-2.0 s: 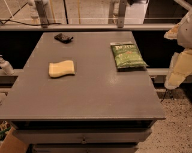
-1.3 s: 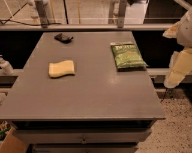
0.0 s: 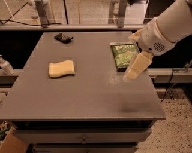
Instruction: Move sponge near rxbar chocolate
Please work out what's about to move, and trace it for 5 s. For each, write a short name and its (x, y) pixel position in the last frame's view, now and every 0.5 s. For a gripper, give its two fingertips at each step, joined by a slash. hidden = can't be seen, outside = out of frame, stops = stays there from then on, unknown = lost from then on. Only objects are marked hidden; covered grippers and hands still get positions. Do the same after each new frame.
yellow sponge: (62, 69) (62, 69) (62, 69) (62, 69) (62, 69) (62, 69) (62, 69) (62, 69) (61, 69) (70, 63) (76, 58)
robot gripper: (126, 80)/(129, 38) (116, 80)/(123, 41) (98, 79)/(109, 43) (84, 81)/(97, 46) (71, 82)/(85, 49) (64, 83)/(79, 52) (60, 85)/(76, 55) (63, 80)/(74, 60) (68, 74)/(71, 64) (76, 68)/(79, 59) (81, 63)/(85, 54)

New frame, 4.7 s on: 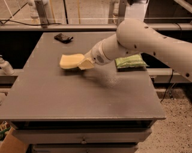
yellow sponge: (73, 62) (77, 57) (82, 52) (85, 47) (87, 41) (84, 36) (83, 36) (82, 37) (80, 37) (78, 36) (78, 38)
robot gripper: (78, 66)/(82, 57) (83, 62)/(87, 53) (87, 57)/(91, 48) (90, 51)/(94, 43) (91, 45)/(95, 38) (88, 40)/(92, 33) (87, 40)/(90, 33) (86, 41)/(89, 34) (84, 40)/(87, 34) (81, 42)/(86, 32) (77, 47)/(88, 30)

